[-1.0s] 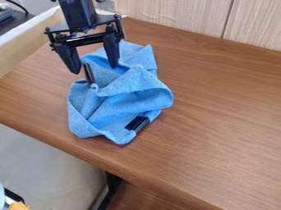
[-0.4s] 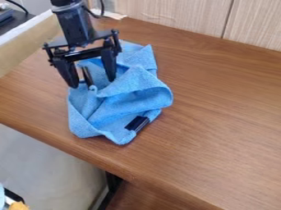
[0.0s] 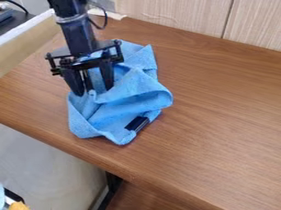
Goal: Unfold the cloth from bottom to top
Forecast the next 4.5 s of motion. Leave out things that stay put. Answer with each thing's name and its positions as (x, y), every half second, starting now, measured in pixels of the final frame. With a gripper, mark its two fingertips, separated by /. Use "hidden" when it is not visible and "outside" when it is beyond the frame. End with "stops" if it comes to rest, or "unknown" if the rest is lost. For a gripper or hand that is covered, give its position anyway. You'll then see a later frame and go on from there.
blue cloth: (119, 93) (120, 93) (121, 93) (134, 88) (154, 82) (163, 82) (165, 84) stops
black robot gripper: (80, 96)/(110, 90) (98, 84)/(118, 80) (115, 72)/(127, 69) (158, 51)/(166, 50) (209, 41)/(218, 40) (226, 53)/(235, 53) (223, 61)/(242, 61) (216, 58)/(252, 58) (204, 52)/(243, 52) (178, 58)/(218, 58)

